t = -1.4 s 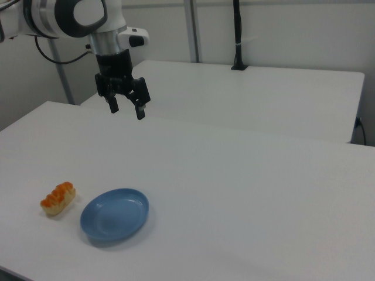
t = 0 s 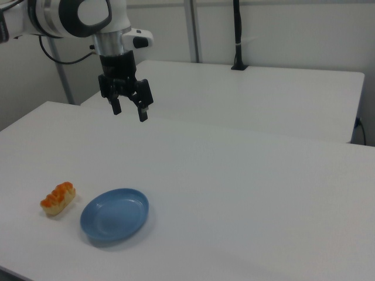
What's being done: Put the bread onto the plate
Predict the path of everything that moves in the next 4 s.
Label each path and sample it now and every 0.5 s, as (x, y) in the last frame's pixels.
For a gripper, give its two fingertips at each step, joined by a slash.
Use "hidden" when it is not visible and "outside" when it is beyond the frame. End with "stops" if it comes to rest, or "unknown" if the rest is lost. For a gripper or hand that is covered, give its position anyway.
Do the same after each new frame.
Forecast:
orange-topped bread: (58, 198) (58, 198) (58, 198) (58, 198) (58, 198) (58, 196) (85, 201) (124, 210) (130, 210)
gripper: (145, 121)/(121, 115) (132, 120)/(108, 115) (88, 134)/(63, 131) (69, 165)/(46, 163) (66, 192)/(45, 191) (58, 197)/(54, 197) (70, 178)/(66, 178) (127, 206)/(122, 206) (134, 204)/(120, 204)

